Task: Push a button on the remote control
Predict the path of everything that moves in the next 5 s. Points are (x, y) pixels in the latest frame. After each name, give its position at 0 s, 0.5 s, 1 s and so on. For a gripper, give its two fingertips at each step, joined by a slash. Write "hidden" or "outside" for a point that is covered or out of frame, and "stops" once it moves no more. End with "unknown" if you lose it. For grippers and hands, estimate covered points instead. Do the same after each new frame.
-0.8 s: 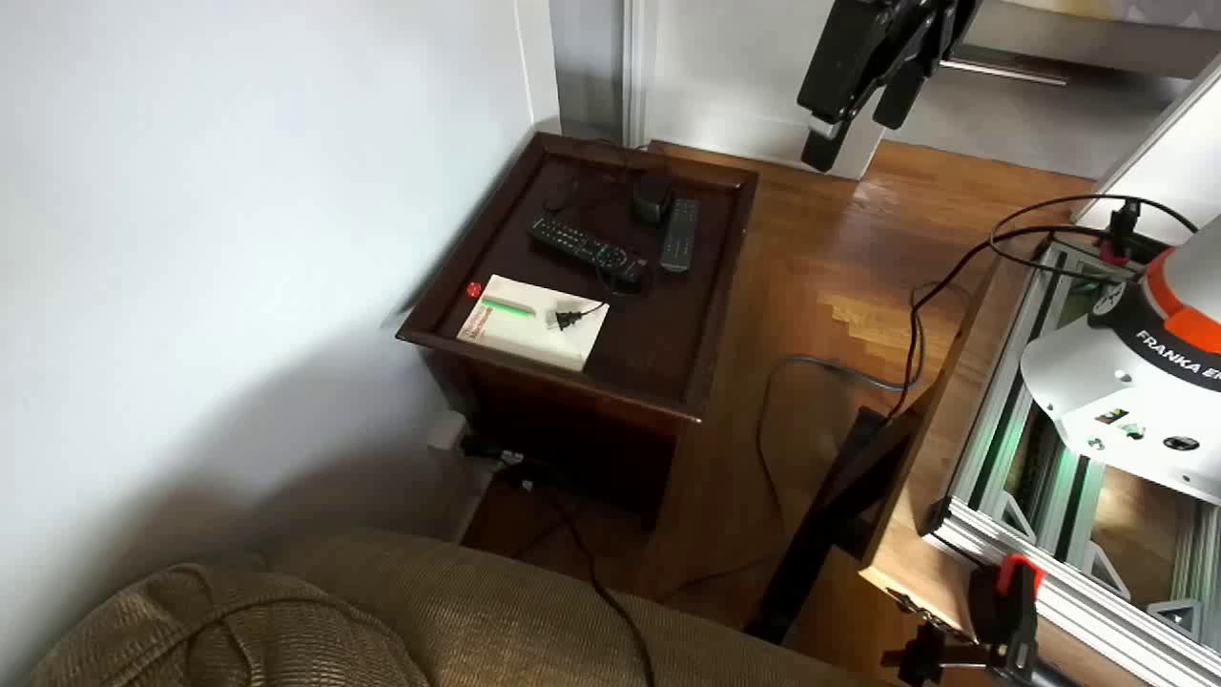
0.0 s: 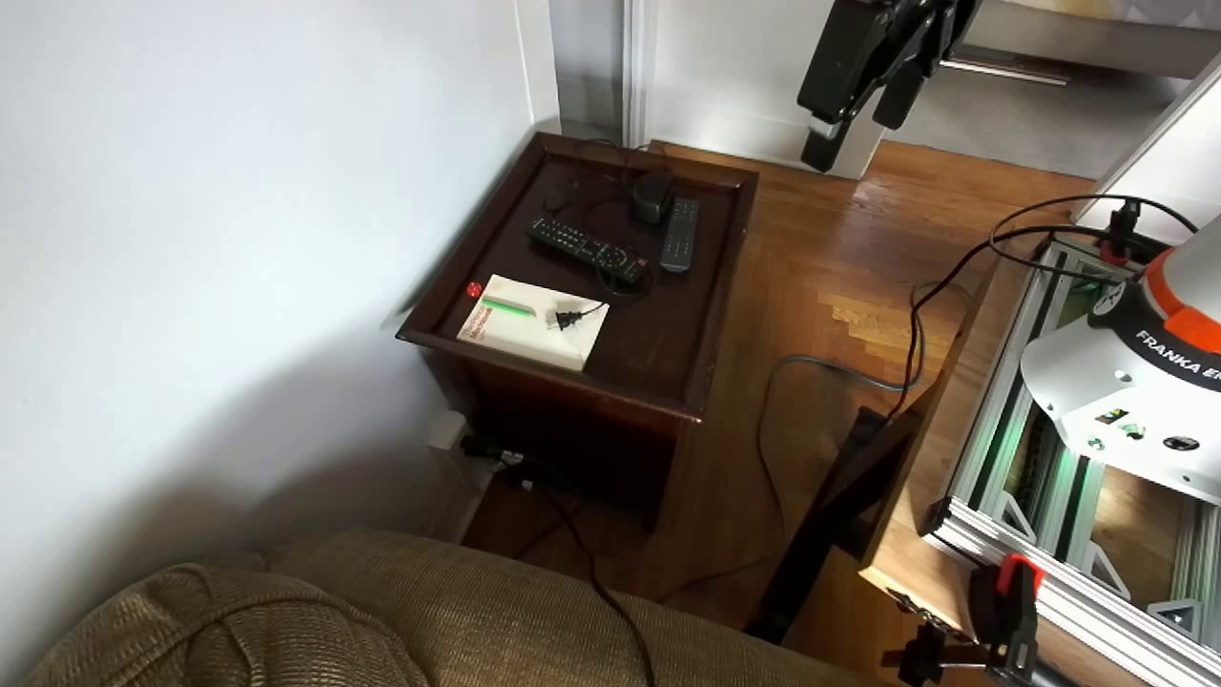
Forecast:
gripper: (879, 123)/(815, 163) (807, 95)/(743, 125) (707, 88)/(649, 113) (662, 117)/(613, 148) (628, 137)/(582, 165) (626, 133)/(580, 162) (605, 154)/(561, 179) (567, 190)/(551, 199) (558, 207)/(557, 207) (559, 218)/(559, 218) (560, 225)/(560, 225)

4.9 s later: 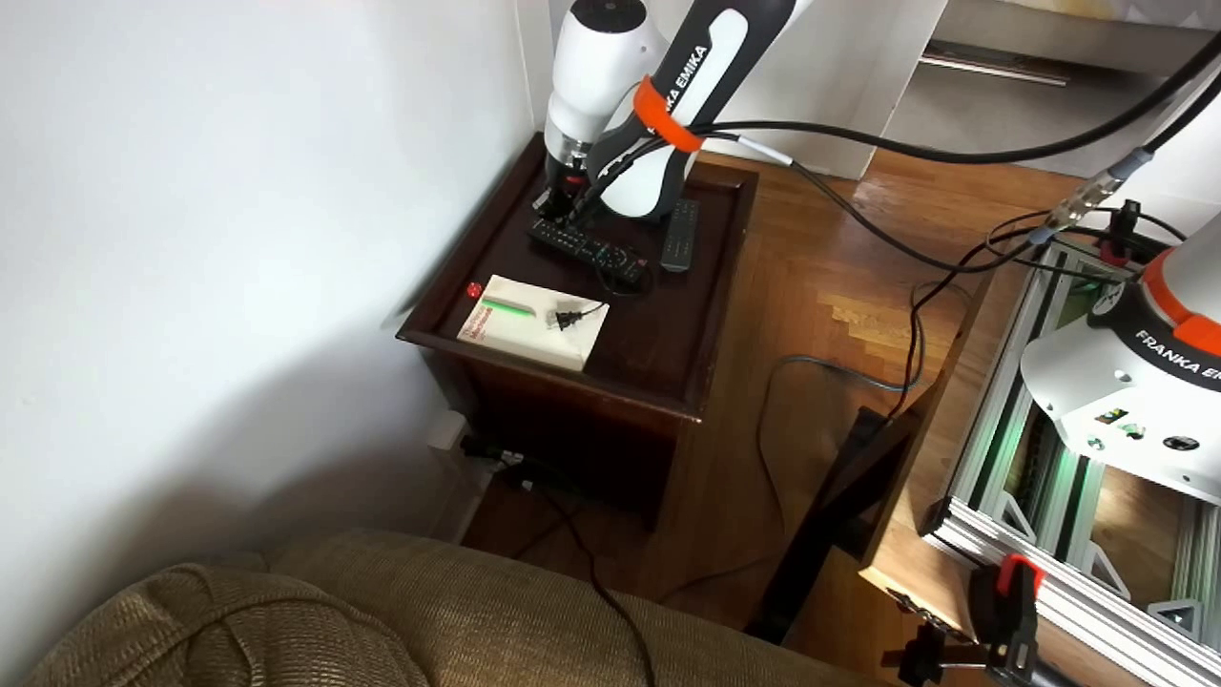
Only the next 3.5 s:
gripper: (561, 224)/(560, 225) (555, 226)/(555, 226) (554, 229)/(554, 229) (555, 229)/(554, 229) (555, 229)/(555, 229) (557, 227)/(556, 227) (528, 204)/(528, 204) (583, 181)/(563, 194)

